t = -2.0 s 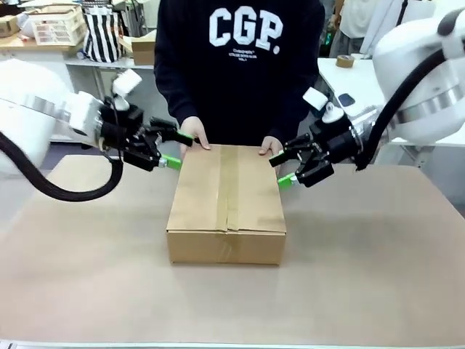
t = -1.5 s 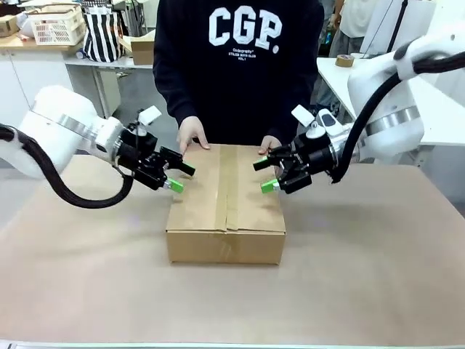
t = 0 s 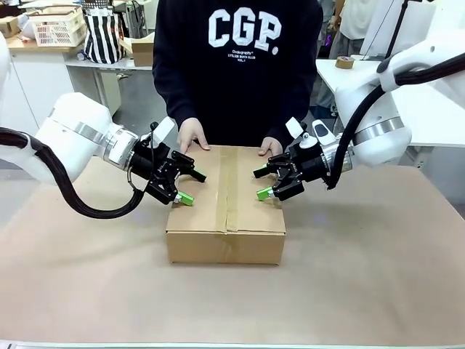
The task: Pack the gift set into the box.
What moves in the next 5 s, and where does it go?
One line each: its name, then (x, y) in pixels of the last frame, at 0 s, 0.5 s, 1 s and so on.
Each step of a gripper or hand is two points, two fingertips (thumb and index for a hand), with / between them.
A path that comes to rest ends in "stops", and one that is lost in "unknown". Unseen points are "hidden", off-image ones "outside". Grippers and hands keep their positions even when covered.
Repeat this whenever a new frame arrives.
brown packing tape roll: (345, 63) (345, 63) (344, 63) (344, 63) (344, 63) (344, 63) (347, 67) (298, 65) (257, 72) (245, 88) (235, 103)
hand on the left: (208, 149)/(182, 159) (208, 149)/(182, 159) (213, 146)/(192, 156) (248, 143)/(242, 152) (290, 147)/(282, 157) (291, 138)/(286, 147) (291, 133)/(286, 142) (272, 92)/(279, 104) (255, 71)/(266, 83) (247, 84)/(253, 93) (239, 101)/(241, 107)
hand on the right: (260, 154)/(276, 172) (260, 154)/(276, 172) (263, 153)/(277, 168) (276, 147)/(279, 151) outside (346, 61)/(352, 60) (344, 65)/(350, 61) (303, 61)/(308, 65) (266, 61)/(270, 73) (248, 69)/(255, 84) (232, 79)/(242, 97)

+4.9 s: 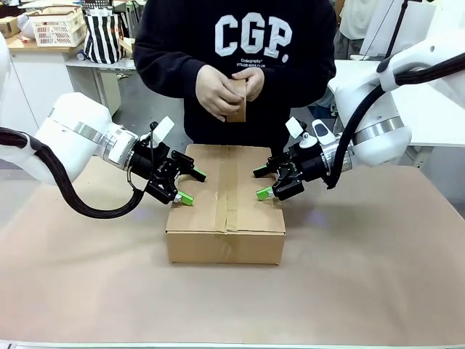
brown packing tape roll: (235, 101) (231, 111) (230, 140) (230, 148) (229, 156) (229, 156) (228, 145) (228, 136) (229, 129) (230, 127) (230, 136)
hand on the left: (240, 94)/(242, 100) (232, 129)/(237, 136) (237, 217)/(232, 227) (235, 231)/(229, 244) (234, 245)/(225, 262) (236, 239)/(226, 260) (245, 203)/(233, 229) (248, 187)/(236, 213) (246, 183)/(235, 207) (245, 181)/(235, 203) (244, 178)/(235, 199)
hand on the right: (233, 76)/(243, 93) (228, 94)/(241, 111) (225, 130)/(242, 140) (226, 137)/(242, 146) (227, 143)/(242, 152) (226, 142)/(241, 152) (223, 130)/(237, 144) (221, 120)/(236, 136) (221, 113)/(238, 128) (223, 113)/(238, 126) (223, 124)/(238, 136)

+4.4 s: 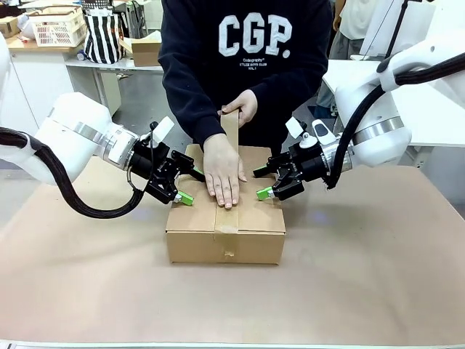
brown packing tape roll: (230, 125) (230, 135) (230, 139) (231, 142) (233, 141) (239, 141) (245, 141) (248, 141) hidden hidden hidden
hand on the left: (246, 181)/(235, 204) (244, 179)/(235, 200) (244, 176)/(236, 194) (242, 167)/(237, 183) (233, 143)/(235, 158) (231, 144)/(234, 157) (229, 145)/(233, 157) (228, 145)/(232, 157) outside outside outside
hand on the right: (223, 111)/(238, 124) (223, 123)/(238, 135) (224, 130)/(238, 140) (225, 136)/(239, 144) (226, 137)/(241, 144) (231, 134)/(247, 144) (237, 131)/(253, 143) (247, 131)/(263, 145) (266, 138)/(276, 149) (286, 145)/(290, 153) outside

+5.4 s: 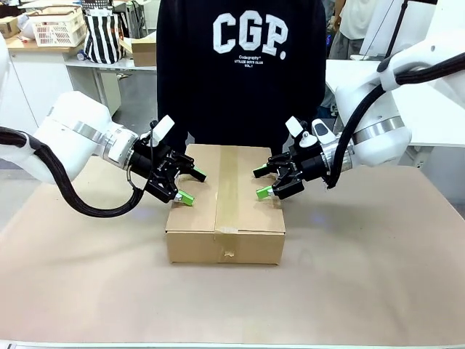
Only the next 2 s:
robot's left gripper: (194, 202)/(206, 179) (180, 161)/(199, 150) (122, 138)/(140, 143) (8, 138)/(38, 168) (34, 130)/(59, 157)
robot's right gripper: (254, 177)/(257, 195) (270, 154)/(272, 152) (347, 133)/(361, 114) (378, 150)/(390, 128) (377, 146)/(389, 125)

